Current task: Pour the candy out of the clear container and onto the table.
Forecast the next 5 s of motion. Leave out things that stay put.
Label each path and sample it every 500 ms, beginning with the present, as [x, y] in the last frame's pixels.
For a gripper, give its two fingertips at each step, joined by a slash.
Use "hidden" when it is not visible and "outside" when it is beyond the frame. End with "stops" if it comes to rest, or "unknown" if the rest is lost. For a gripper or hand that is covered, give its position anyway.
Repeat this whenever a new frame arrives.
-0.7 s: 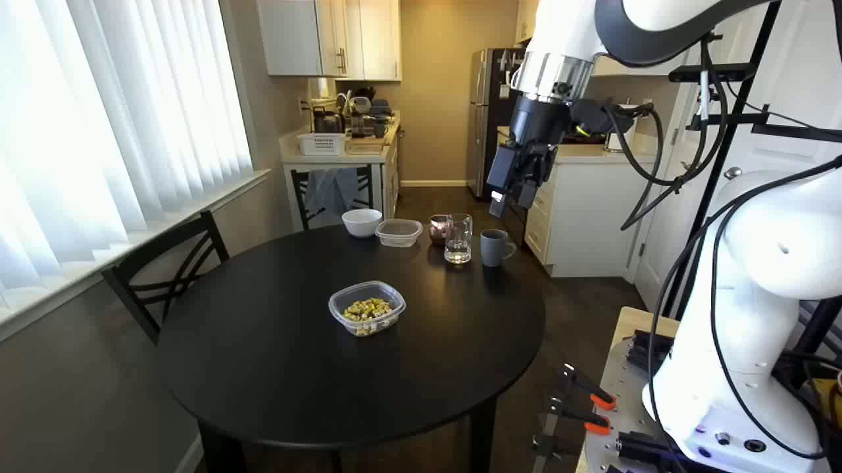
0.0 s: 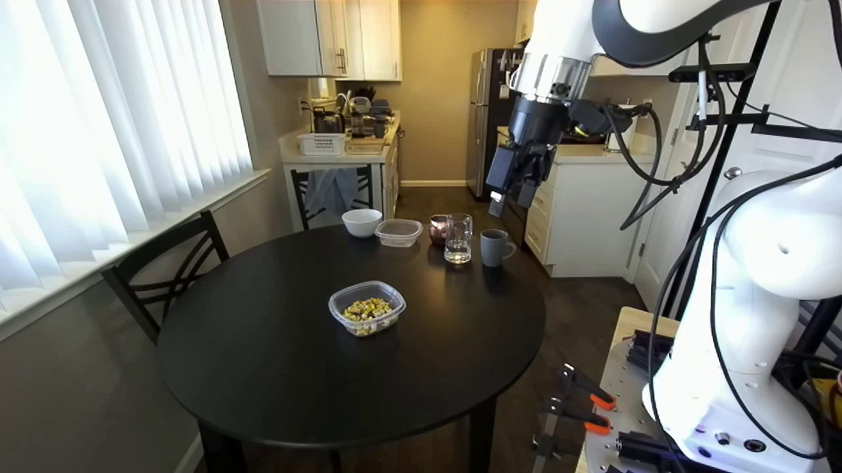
gripper: [523, 206]/[496, 215] [471, 159]/[436, 166] [436, 209]/[401, 219] [419, 251]/[383, 263] [420, 247]/[384, 260] [406, 264]/[370, 274] [395, 269]/[360, 275] [407, 266]/[376, 280] [409, 272]/[380, 290] [409, 269]/[381, 288] [411, 263]/[389, 287]

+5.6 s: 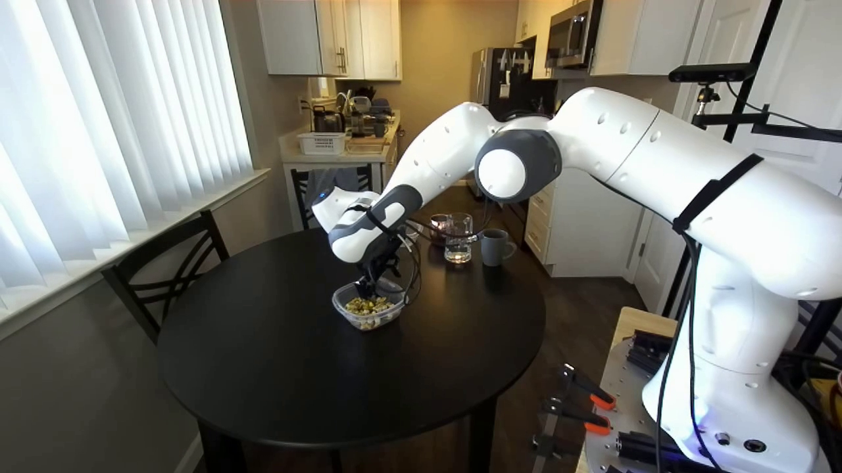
clear plastic container: [370, 304] [373, 305] [377, 306] [387, 307] [397, 307] [403, 304] [404, 300] [414, 293] [430, 276] [446, 260] [454, 254]
gold-wrapped candies: [370, 310] [373, 311] [377, 313] [387, 313] [397, 314] [404, 311] [406, 304] [415, 296] [425, 286] [423, 296] [423, 306]
gripper: [398, 276]/[381, 298] [403, 280]/[388, 301] [412, 279]/[398, 302] [420, 279]/[408, 298] [417, 286]/[412, 294] [415, 280]/[412, 284] [419, 266]/[416, 269] [426, 261]/[423, 263] [441, 244]/[438, 246] [447, 233]/[446, 235] [452, 222]/[451, 224]

